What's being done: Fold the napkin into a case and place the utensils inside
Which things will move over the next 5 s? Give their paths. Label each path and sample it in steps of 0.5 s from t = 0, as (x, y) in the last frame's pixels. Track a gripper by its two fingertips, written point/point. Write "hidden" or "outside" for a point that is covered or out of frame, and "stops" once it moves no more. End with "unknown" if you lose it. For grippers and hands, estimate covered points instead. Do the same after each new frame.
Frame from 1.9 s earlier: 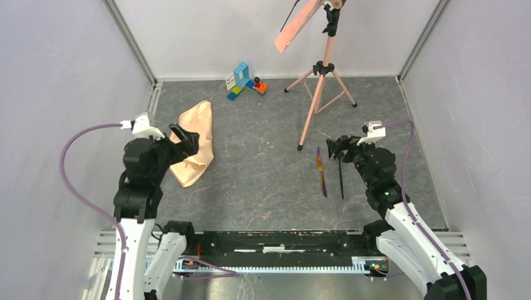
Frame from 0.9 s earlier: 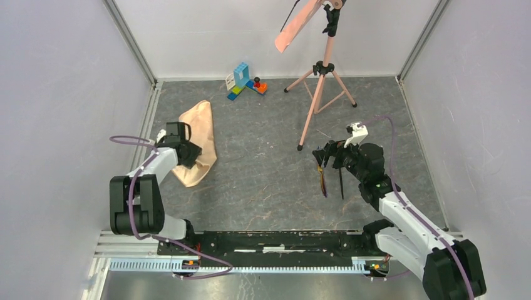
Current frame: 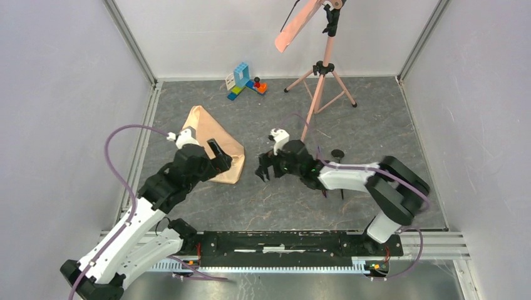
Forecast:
peach cloth napkin: (211, 148) (211, 148) (218, 152) (230, 158) (243, 164) (243, 159) (242, 155) (245, 152) (248, 163) (243, 183) (242, 176)
robot's left gripper: (209, 167)/(230, 158) (207, 174)/(228, 166) (219, 179)/(238, 173) (233, 201)/(249, 192) (240, 174)/(240, 174) (234, 172)/(253, 172) (245, 178)/(265, 184) (241, 172)/(251, 174) (244, 153)/(244, 153) (243, 137)/(243, 137) (239, 132)/(239, 132)
robot's right gripper: (256, 172)/(273, 162) (234, 155)/(248, 153) (254, 165)/(254, 165) (262, 170)/(262, 170) (263, 168)/(263, 168) (262, 165)/(262, 165) (252, 153)/(252, 153) (257, 150)/(257, 150) (256, 148)/(271, 141) (268, 188)/(280, 169) (262, 182)/(277, 165)

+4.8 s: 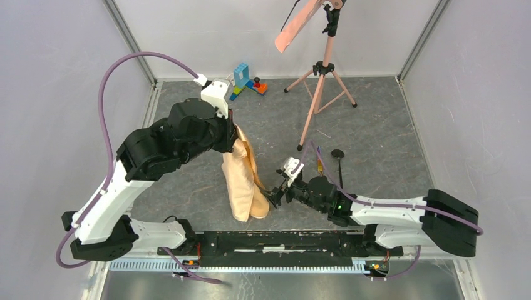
peach cloth napkin: (243, 177) (240, 175) (238, 174) (237, 173) (237, 173) (233, 171) (236, 177) (237, 169) (234, 157) stops
robot's left gripper: (240, 132)/(240, 132) (235, 130)/(235, 130) (235, 129)/(235, 129) (234, 128)/(234, 128) (233, 128)/(233, 128) (214, 130)/(214, 130) (198, 154)/(198, 154) (196, 126)/(196, 126) (177, 121)/(198, 113) (207, 140)/(223, 127) (190, 124)/(201, 111)
robot's right gripper: (262, 190)/(276, 171) (256, 179)/(272, 161) (253, 180)/(265, 165) (253, 180)/(266, 164) (248, 177)/(259, 165) (257, 152)/(257, 152) (267, 153)/(267, 153) (278, 114)/(278, 114) (255, 116)/(272, 102) (250, 148)/(268, 136) (251, 157)/(267, 147)

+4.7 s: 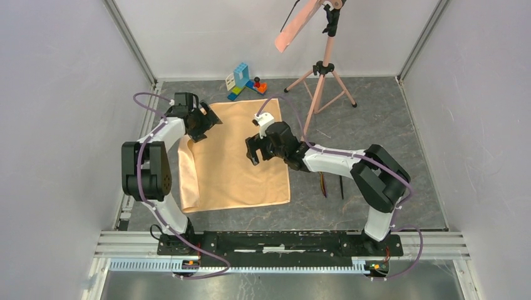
peach cloth napkin: (235, 155) (235, 155) (235, 155) (235, 155) (232, 154) (229, 152) (229, 152) (218, 159) (217, 159) (220, 159) (237, 155)
robot's left gripper: (206, 135)/(220, 122) (162, 103)/(176, 89) (181, 113)/(198, 103) (190, 120)/(199, 117) (164, 99)/(169, 98) (167, 121)/(188, 113) (193, 164)/(210, 152) (173, 179)/(188, 163) (159, 170)/(176, 153) (189, 169)/(209, 158) (190, 180)/(210, 167)
robot's right gripper: (248, 154)/(265, 143) (254, 158)/(270, 149) (257, 160)/(273, 151) (261, 164)/(277, 155) (264, 169)/(280, 160) (265, 167)/(280, 159) (263, 170)/(278, 161) (264, 172)/(279, 163) (263, 172)/(278, 164) (246, 172)/(254, 166) (273, 155)/(283, 152)

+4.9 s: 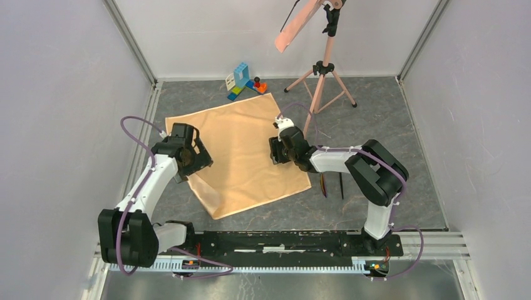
robot's left gripper: (188, 178)/(208, 165) (219, 187)/(238, 175) (223, 189)/(241, 176) (186, 203)/(203, 184) (213, 190)/(231, 175) (216, 199)/(234, 186) (188, 204)/(204, 184) (219, 195)/(237, 181) (198, 213)/(215, 196) (193, 187)/(210, 169) (216, 179)/(234, 165)
robot's right gripper: (271, 156)/(281, 152) (276, 158)/(286, 153) (276, 158)/(285, 154) (276, 158)/(286, 154) (276, 158)/(286, 154) (276, 158)/(285, 154) (275, 158)/(284, 154) (275, 159)/(284, 154) (274, 159)/(283, 155) (270, 161)/(282, 155) (270, 168)/(283, 159)

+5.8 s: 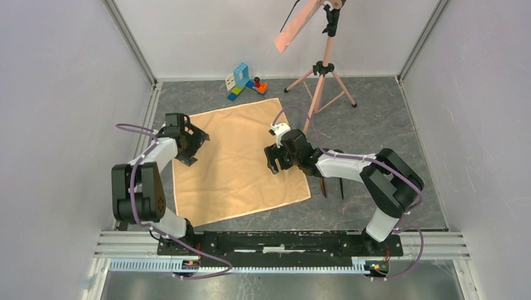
peach cloth napkin: (237, 161) (232, 157) (226, 152) stops
robot's left gripper: (196, 158)/(207, 140) (187, 143)/(196, 125) (197, 128)/(209, 113) (205, 133)/(221, 124) (208, 133)/(224, 125) (209, 133)/(224, 125) (208, 132)/(224, 125) (208, 132)/(224, 125) (208, 132)/(223, 125) (211, 133)/(227, 126) (211, 134)/(227, 128)
robot's right gripper: (269, 165)/(284, 156) (258, 159)/(273, 151) (256, 156)/(275, 143) (285, 167)/(307, 164) (278, 193)/(294, 192) (284, 195)/(297, 198) (286, 190)/(296, 194) (287, 192)/(297, 196) (286, 190)/(295, 194) stops

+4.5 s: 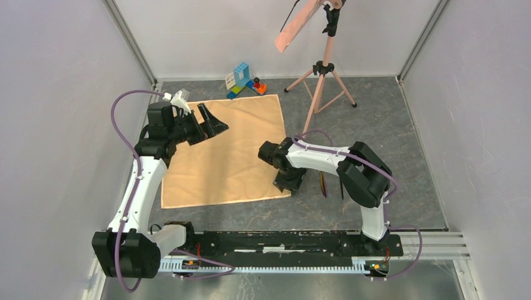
robot's left gripper: (211, 133)/(227, 126) (211, 134)/(227, 128) (210, 134)/(227, 128) (208, 136)/(226, 129) (203, 181)/(220, 168) (194, 214)/(203, 200) (187, 212)/(191, 202) (187, 214)/(191, 203) (187, 210)/(189, 203) (187, 210)/(190, 199) (191, 196)/(191, 196)
robot's right gripper: (284, 190)/(293, 194) (285, 191)/(290, 194) (289, 192)/(289, 192) (288, 176)/(288, 176) (299, 156)/(299, 156) stops

